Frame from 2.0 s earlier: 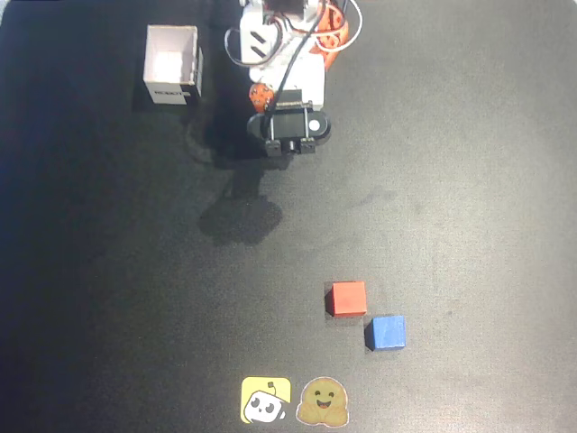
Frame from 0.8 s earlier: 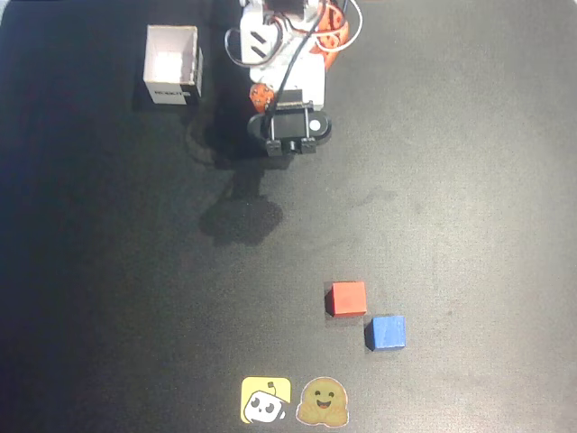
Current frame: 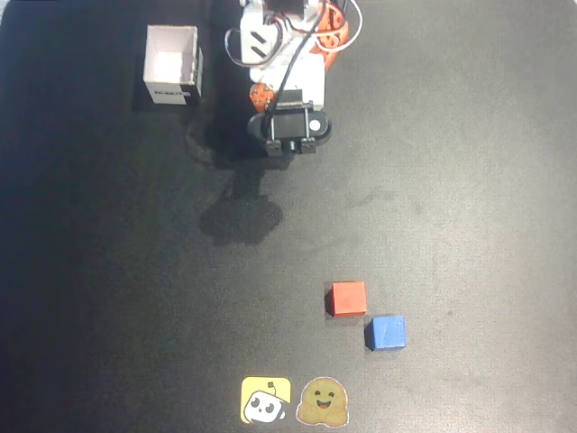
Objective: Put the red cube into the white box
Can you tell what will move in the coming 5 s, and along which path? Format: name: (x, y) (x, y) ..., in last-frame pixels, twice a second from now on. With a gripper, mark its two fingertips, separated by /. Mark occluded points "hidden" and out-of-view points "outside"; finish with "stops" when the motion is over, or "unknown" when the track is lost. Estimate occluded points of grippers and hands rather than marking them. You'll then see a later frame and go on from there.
red cube: (347, 299) (347, 299) (347, 299) (347, 299) (347, 299) (347, 299) (347, 299) (347, 299) (347, 300) (301, 283) (254, 266)
gripper: (291, 152)/(291, 151) (289, 163)/(289, 163) (286, 182)/(283, 182) (324, 244)/(318, 244) (354, 280)/(345, 282) (371, 289)/(338, 294) (377, 299)/(342, 305) (379, 304)/(345, 309) (373, 303)/(349, 307) (369, 301)/(350, 304) (320, 288)/(300, 292)

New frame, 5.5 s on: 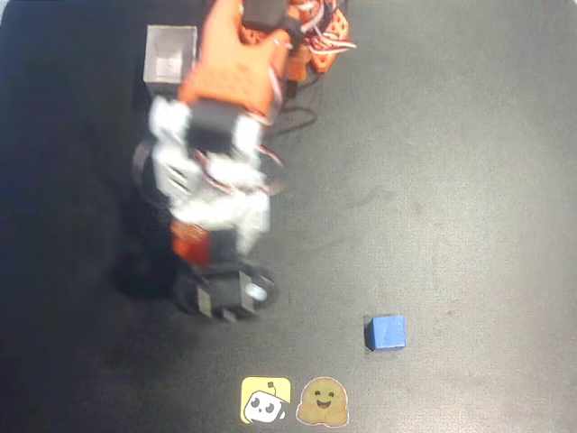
red cube: (207, 250) hidden hidden (121, 50) (129, 40) (153, 42) (170, 44) (165, 45) hidden hidden hidden
gripper: (231, 263)/(209, 264) (164, 211)/(141, 209) (137, 137)/(115, 131) (124, 75)/(105, 64) (135, 56)/(118, 43) (169, 54)/(154, 41) (176, 63)/(162, 50) (169, 64)/(155, 51) (161, 63)/(146, 48) (167, 71)/(150, 55) (176, 78)/(158, 61)

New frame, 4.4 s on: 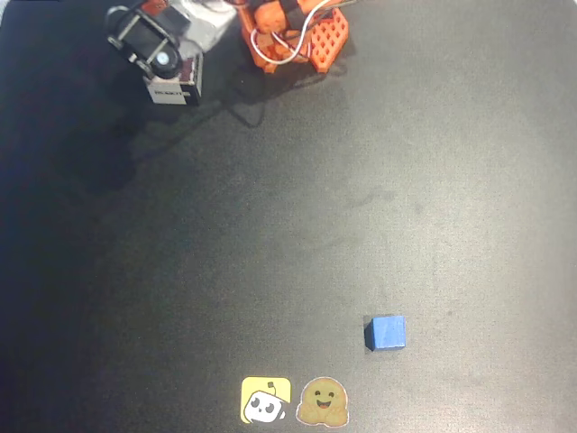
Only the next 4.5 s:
gripper: (161, 66)/(145, 50) (177, 80)/(159, 64) (169, 71)/(146, 49) (155, 81)/(155, 81) (165, 128)/(165, 128) (259, 168)/(258, 168) (286, 149)/(286, 149) (295, 151)/(295, 151) (288, 152)/(288, 152) (285, 152)/(285, 152)

